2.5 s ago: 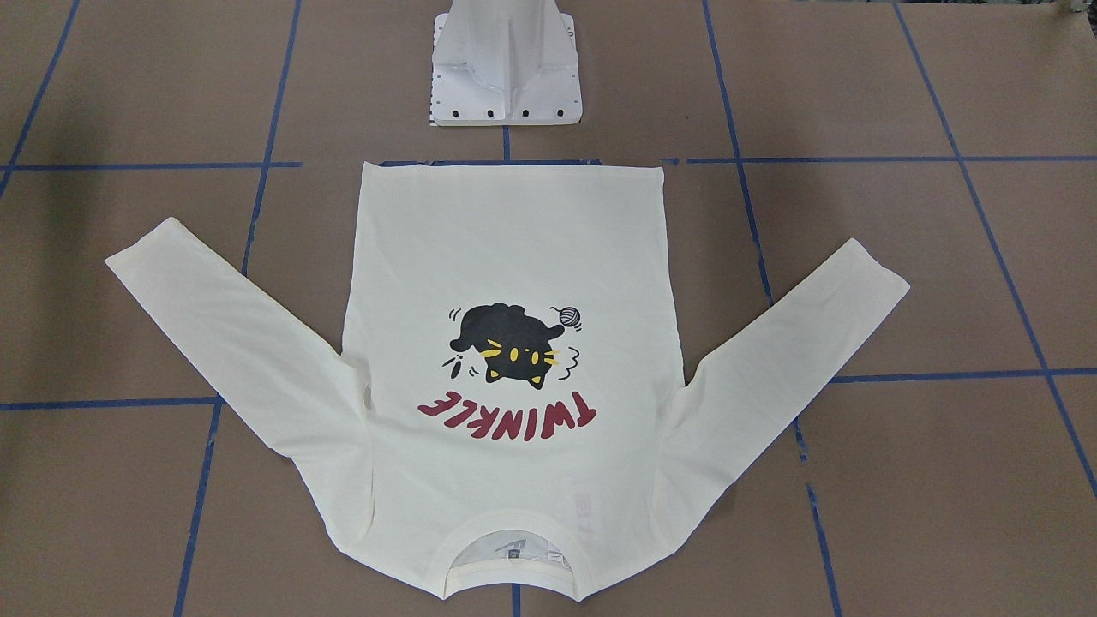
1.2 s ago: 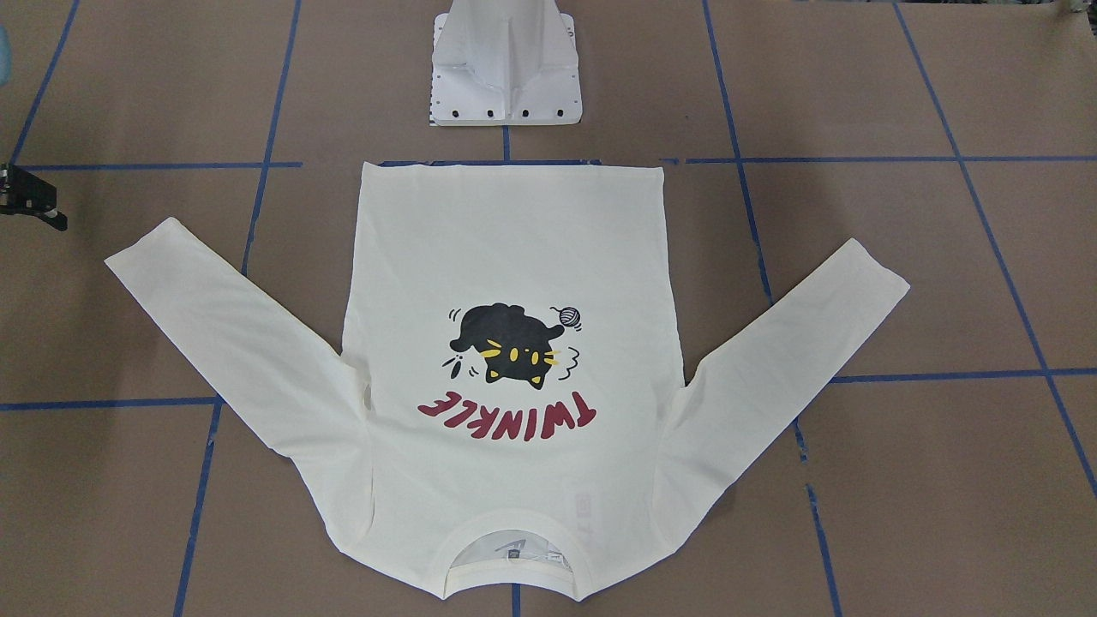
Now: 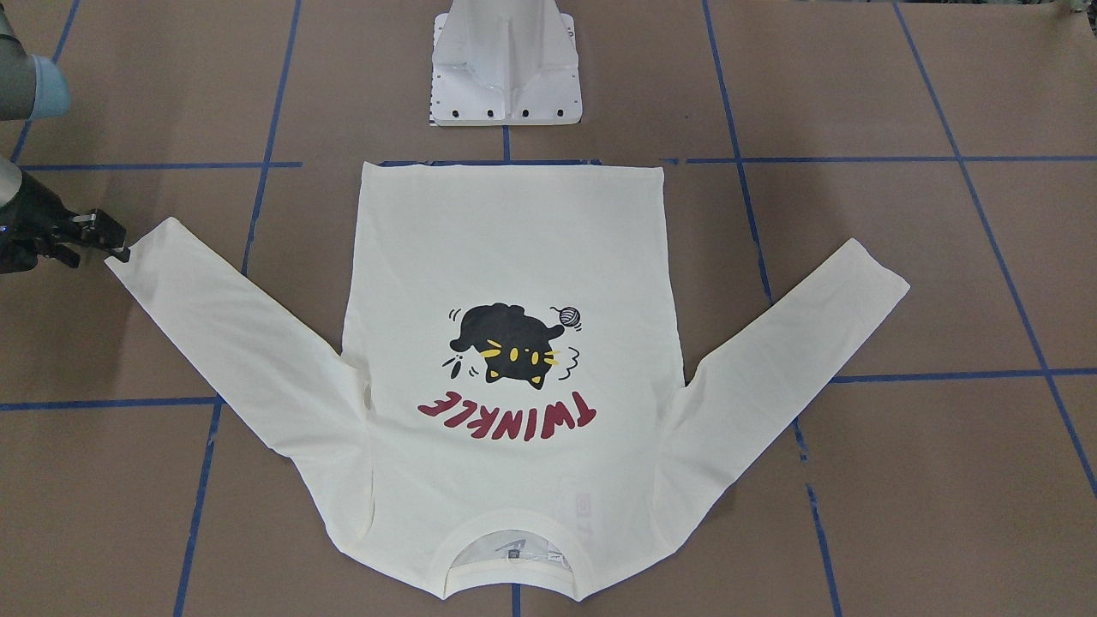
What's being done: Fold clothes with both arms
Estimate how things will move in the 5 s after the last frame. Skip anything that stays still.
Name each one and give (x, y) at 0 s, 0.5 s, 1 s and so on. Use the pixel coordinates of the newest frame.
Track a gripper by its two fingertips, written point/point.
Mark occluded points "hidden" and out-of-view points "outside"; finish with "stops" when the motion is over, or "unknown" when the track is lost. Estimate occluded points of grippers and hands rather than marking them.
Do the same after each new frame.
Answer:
white long-sleeve shirt: (506, 372) (509, 373) (512, 373) (517, 374) (528, 374) (539, 375) stops
robot's left gripper: outside outside outside outside outside outside outside outside/(1095, 227) (1041, 250)/(983, 244) (964, 266)/(916, 268) (930, 284)/(887, 283)
robot's right gripper: (126, 259)/(79, 264) (127, 261)/(99, 263) (136, 253)/(136, 253) (281, 255)/(280, 255) (495, 274)/(494, 274) (602, 319)/(601, 319) (634, 330)/(633, 330) (668, 331)/(666, 331) (706, 305)/(652, 307) (572, 280)/(510, 282) (463, 266)/(403, 270)

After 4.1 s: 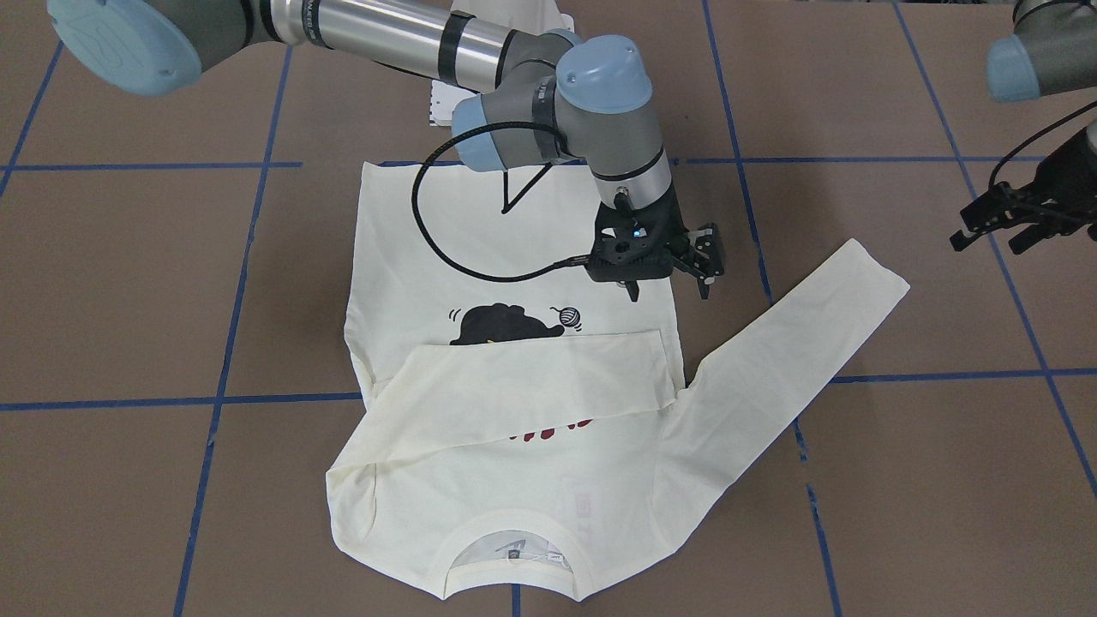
white long-sleeve shirt: (547, 375) (547, 375) (547, 375) (545, 376) (543, 376) (540, 377) (527, 377) (514, 376) stops
robot's left gripper: (1008, 251)/(953, 248) (960, 272)/(914, 273) (925, 285)/(883, 285) (912, 287)/(879, 286) (885, 285)/(882, 285) (823, 273)/(821, 273) (675, 297)/(673, 297) (438, 332)/(436, 332) (364, 309)/(357, 309) (484, 311)/(430, 308) (646, 319)/(589, 309)
robot's right gripper: (699, 295)/(635, 298) (532, 276)/(471, 278) (459, 265)/(399, 269) (456, 264)/(396, 268) (455, 264)/(395, 268) (414, 267)/(355, 271) (274, 290)/(212, 298) (192, 286)/(128, 298) (182, 279)/(119, 292) (267, 267)/(206, 277) (398, 199)/(348, 200)

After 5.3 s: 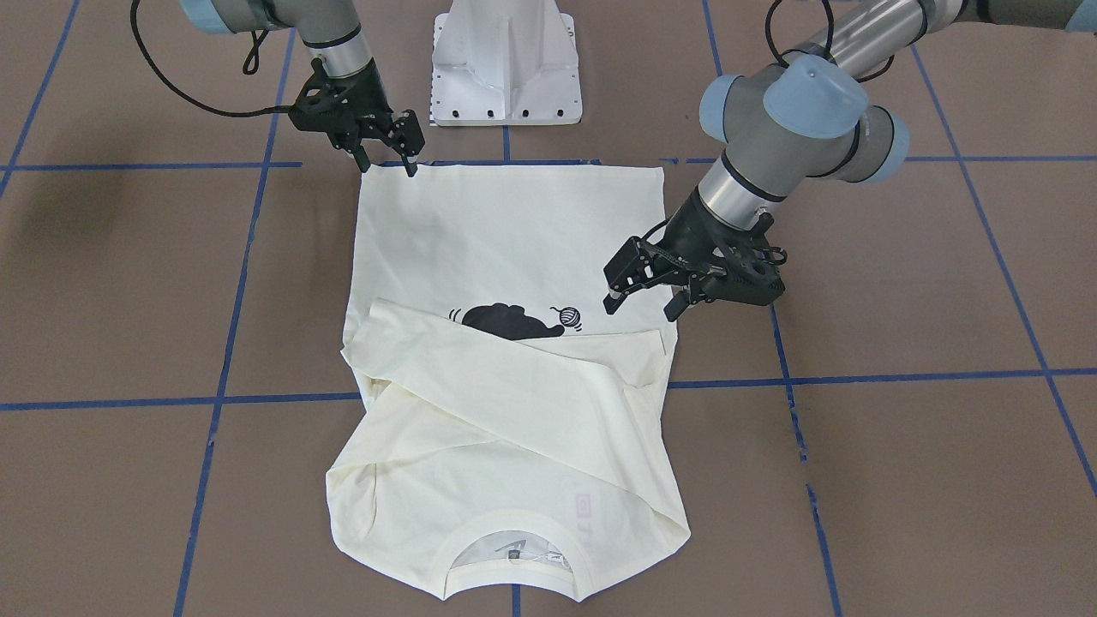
white long-sleeve shirt: (509, 375) (509, 375) (509, 375) (509, 375) (509, 375) (509, 375) (509, 375) (509, 375) (509, 374) (504, 352) (499, 331)
robot's left gripper: (664, 319)/(608, 311) (669, 318)/(613, 311) (668, 317)/(612, 310) (665, 313)/(609, 307) (662, 257)/(615, 256) (663, 198)/(623, 205) (662, 166)/(623, 178) (664, 165)/(628, 177) (664, 169)/(637, 179) (647, 170)/(646, 171) (631, 124)/(630, 124)
robot's right gripper: (412, 176)/(369, 172) (402, 166)/(368, 159) (387, 168)/(357, 160) (372, 164)/(366, 162) (368, 157)/(368, 157) (372, 153)/(372, 153) (372, 152)/(372, 152) (370, 153)/(370, 153) (370, 153)/(370, 153) (370, 153)/(370, 153) (352, 119)/(352, 119)

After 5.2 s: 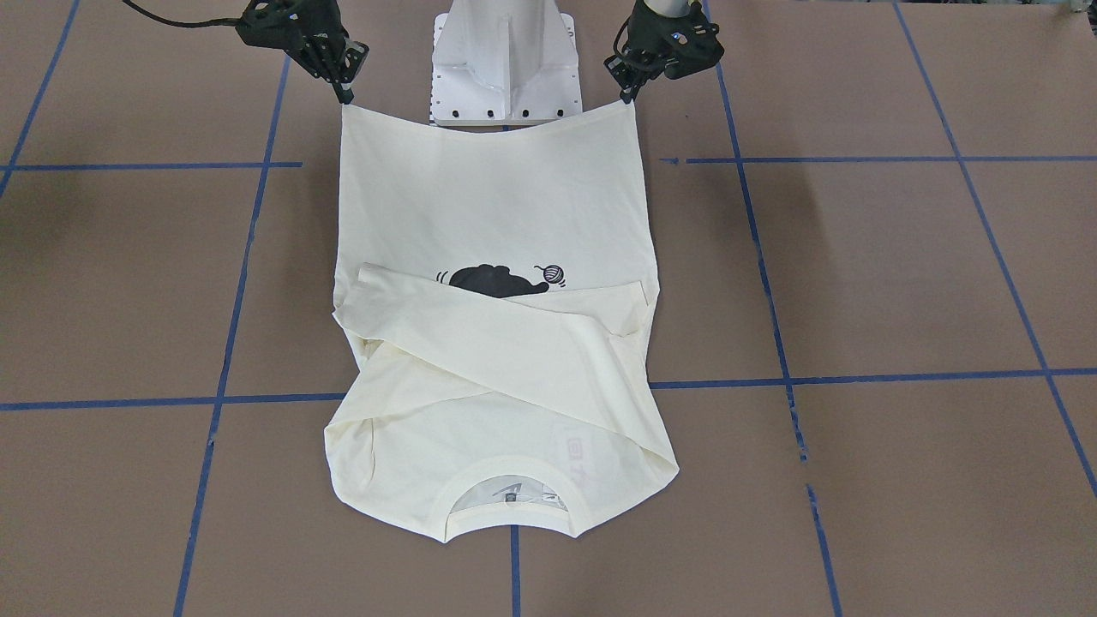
white long-sleeve shirt: (497, 322) (497, 327) (497, 366) (498, 385) (499, 397) (500, 400) stops
robot's left gripper: (626, 104)/(625, 105) (620, 133)/(619, 133) (634, 219)/(633, 219) (674, 297)/(673, 297) (687, 370)/(686, 370) (692, 416)/(690, 416) (691, 431)/(690, 431) (693, 438)/(692, 438) (708, 439)/(684, 446) (708, 418)/(675, 426) (711, 411)/(677, 417)
robot's right gripper: (348, 105)/(348, 105) (365, 145)/(365, 145) (354, 265)/(354, 265) (314, 368)/(314, 368) (307, 421)/(307, 421) (303, 455)/(303, 455) (305, 462)/(305, 462) (313, 461)/(313, 461) (339, 458)/(316, 453) (358, 352)/(317, 343) (356, 323)/(318, 311)

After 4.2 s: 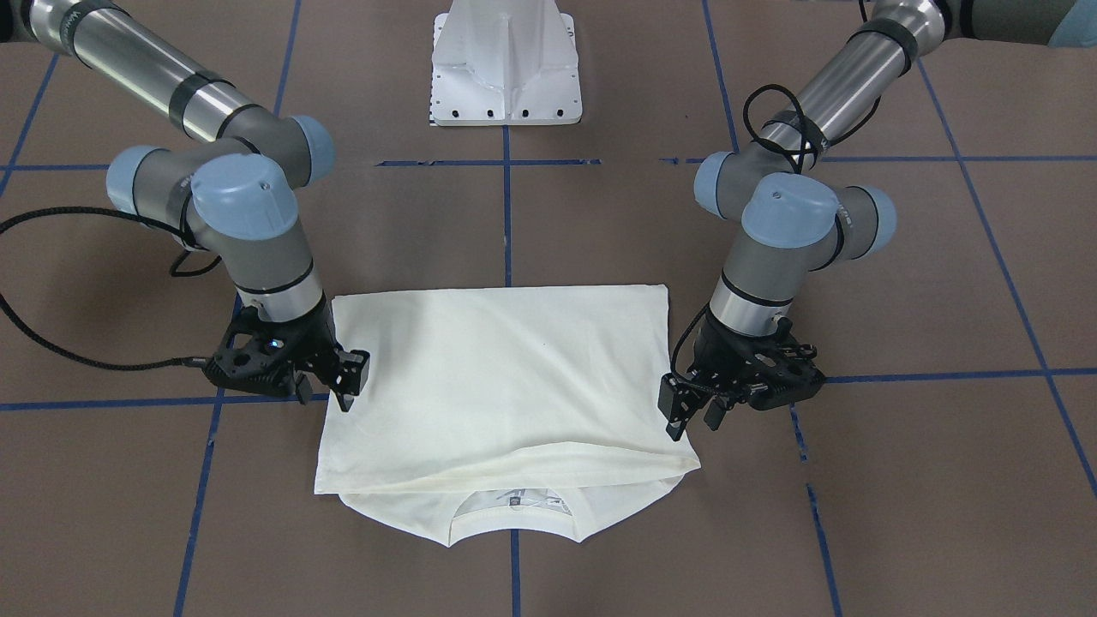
white long-sleeve shirt: (504, 406) (504, 406) (504, 406) (504, 406) (475, 363) (445, 319) (427, 285) (413, 252) stops
robot's left gripper: (709, 428)/(673, 438) (710, 412)/(676, 418) (711, 412)/(677, 417) (716, 417)/(682, 423) (715, 417)/(680, 423) (709, 416)/(674, 421) (681, 373)/(645, 371) (649, 278)/(611, 282) (606, 230)/(571, 244) (603, 232)/(571, 247) (602, 241)/(576, 255)
robot's right gripper: (347, 409)/(312, 402) (360, 332)/(321, 321) (359, 320)/(325, 308) (359, 314)/(330, 303) (350, 302)/(348, 301) (363, 179)/(362, 179) (364, 66)/(359, 67) (393, 78)/(357, 82) (400, 156)/(350, 157) (390, 203)/(339, 202) (389, 209)/(338, 207)

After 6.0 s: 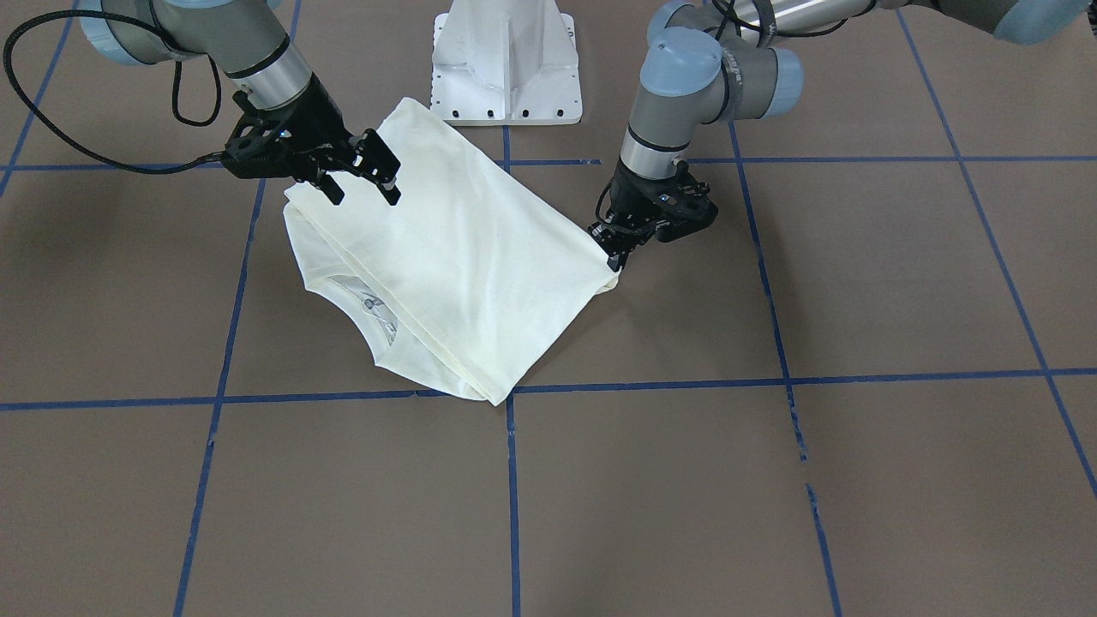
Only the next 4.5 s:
white long-sleeve shirt: (441, 260) (484, 312) (525, 360) stops
robot's left gripper: (616, 272)/(615, 272) (653, 393)/(652, 393) (651, 478)/(648, 479) (666, 405)/(634, 414) (671, 392)/(638, 401) (673, 391)/(639, 400) (676, 391)/(643, 401) (680, 391)/(647, 401) (682, 391)/(649, 400) (658, 357)/(628, 367)
robot's right gripper: (395, 203)/(343, 203) (396, 204)/(344, 204) (413, 212)/(362, 211) (451, 225)/(403, 218) (466, 223)/(423, 215) (461, 224)/(427, 217) (459, 227)/(428, 220) (459, 229)/(430, 223) (447, 228)/(446, 228) (452, 217)/(452, 217)

